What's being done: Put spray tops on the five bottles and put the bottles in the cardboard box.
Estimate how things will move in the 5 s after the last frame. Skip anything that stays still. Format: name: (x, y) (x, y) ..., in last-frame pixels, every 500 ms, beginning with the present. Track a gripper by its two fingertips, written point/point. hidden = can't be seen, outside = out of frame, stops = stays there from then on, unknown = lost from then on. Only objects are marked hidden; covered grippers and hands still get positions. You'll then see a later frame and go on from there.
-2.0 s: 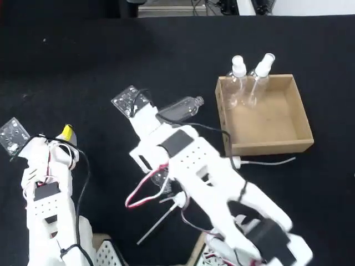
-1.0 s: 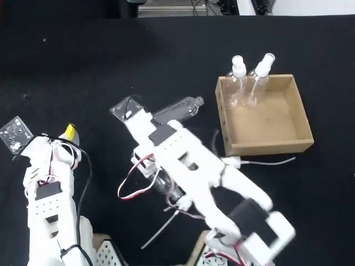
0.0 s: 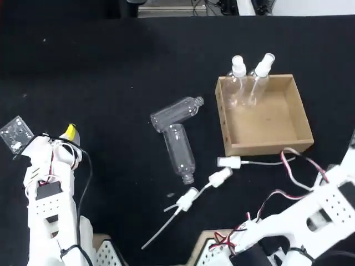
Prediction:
clear plastic bottle: (330, 185) (318, 184) (310, 183) (308, 182) (308, 183) (310, 184) (313, 186) (306, 192) (300, 198) stops
right gripper: (323, 175)/(342, 184) (311, 174)/(330, 184) (303, 173)/(322, 183) (300, 175)/(319, 183) (311, 182)/(307, 180) (320, 188)/(302, 177) (321, 190)/(305, 177) (308, 198)/(305, 182) (294, 206)/(305, 187) (295, 204)/(307, 187) (294, 207)/(307, 190)

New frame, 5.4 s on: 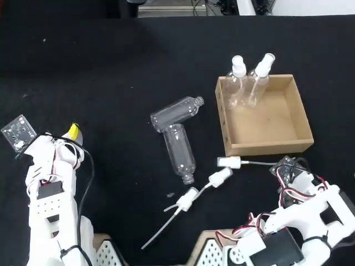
clear plastic bottle: (301, 202) (306, 185) (310, 172) (309, 172) (307, 173) (309, 175) stops
white spray top with tube: (175, 213) (175, 213) (175, 213) (176, 214) (182, 218) (181, 219) (179, 221) (179, 222) (180, 221) (179, 221) (174, 221)
clear plastic bottle: (180, 153) (180, 153) (180, 153) (180, 153) (180, 153) (179, 153) (175, 155) (171, 157) stops
left gripper: (70, 127)/(74, 124) (112, 155)/(117, 155) (149, 180)/(153, 185) (163, 194)/(168, 203) (178, 195)/(187, 207) (180, 192)/(193, 204) (180, 194)/(195, 204) (180, 197)/(192, 205) (179, 200)/(189, 204) (179, 202)/(187, 205) (180, 204)/(186, 208)
right gripper: (292, 208)/(307, 192) (298, 193)/(314, 179) (302, 180)/(321, 169) (301, 180)/(320, 169) (299, 180)/(318, 169) (301, 182)/(320, 171) stops

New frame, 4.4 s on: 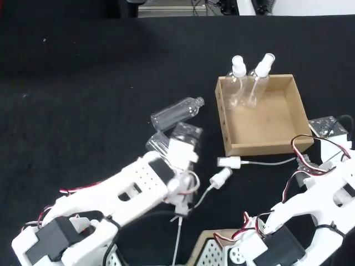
clear plastic bottle: (310, 176) (310, 176) (310, 176) (308, 172) (289, 152) (231, 126) (191, 115) (182, 125) (178, 132) (175, 137) (175, 137)
white spray top with tube: (180, 221) (175, 221) (164, 215) (136, 181) (124, 127) (123, 69) (123, 33) (134, 37) (160, 51) (181, 62) (161, 66)
left gripper: (179, 202)/(187, 204) (179, 204)/(186, 207) (175, 200)/(181, 205) (153, 169)/(160, 173) (135, 112)/(144, 114) (123, 58)/(140, 59) (116, 24)/(138, 25) (127, 27)/(151, 29) (153, 40)/(178, 45) (174, 50)/(199, 57) (150, 54)/(182, 60)
right gripper: (302, 182)/(321, 171) (302, 182)/(321, 171) (302, 182)/(321, 171) (299, 178)/(319, 168) (277, 155)/(301, 149) (216, 128)/(245, 122) (174, 116)/(206, 109) (165, 125)/(196, 116) (160, 131)/(191, 120) (157, 136)/(187, 122) (157, 136)/(187, 122)

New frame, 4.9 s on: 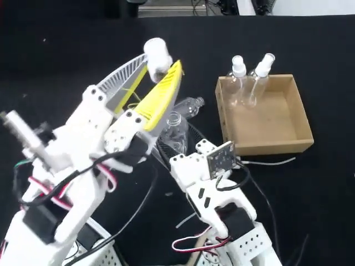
clear plastic bottle: (175, 137) (175, 137) (175, 137) (175, 137) (180, 136) (192, 132) (252, 124) (337, 116) hidden hidden hidden
white spray top with tube: (159, 65) (173, 66) (180, 78) (176, 102) (179, 112) (194, 110) (254, 100) hidden hidden hidden hidden
left gripper: (147, 54)/(179, 60) (164, 54)/(192, 61) (175, 66)/(198, 74) (165, 87)/(195, 96) (136, 94)/(176, 100) (93, 94)/(133, 88) (78, 106)/(114, 97) (88, 117)/(121, 107) (91, 119)/(123, 109) stops
right gripper: (157, 136)/(187, 122) (157, 136)/(187, 122) (157, 136)/(187, 122) (157, 136)/(187, 122) (162, 134)/(193, 121) (176, 129)/(207, 119) (234, 117)/(269, 116) (325, 112)/(341, 122) outside outside outside

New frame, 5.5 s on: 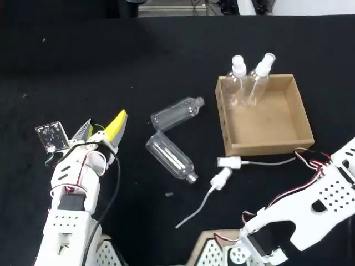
clear plastic bottle: hidden hidden hidden hidden hidden hidden hidden hidden hidden (304, 81) (296, 87)
white spray top with tube: hidden hidden hidden hidden hidden hidden hidden hidden hidden (317, 62) (308, 68)
right gripper: outside outside outside outside outside outside outside outside outside (296, 64)/(323, 72) (288, 70)/(314, 77)

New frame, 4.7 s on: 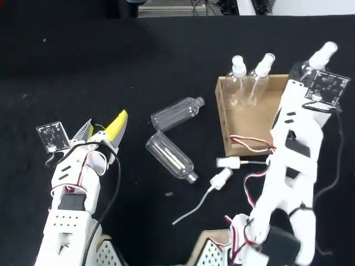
clear plastic bottle: (304, 81) (290, 91) (284, 95) (283, 96) (280, 94) (281, 95) (285, 96) (287, 96) stops
white spray top with tube: (317, 62) (302, 72) (292, 78) (291, 80) (287, 78) (289, 79) (295, 80) (300, 83) (297, 84) stops
right gripper: (296, 64)/(323, 72) (283, 74)/(308, 81) (275, 80)/(301, 85) (274, 81)/(301, 86) (271, 78)/(298, 82) (273, 78)/(300, 83) (278, 80)/(306, 86) (281, 80)/(316, 89) (281, 81)/(315, 90) (281, 80)/(316, 89) (282, 80)/(318, 89)

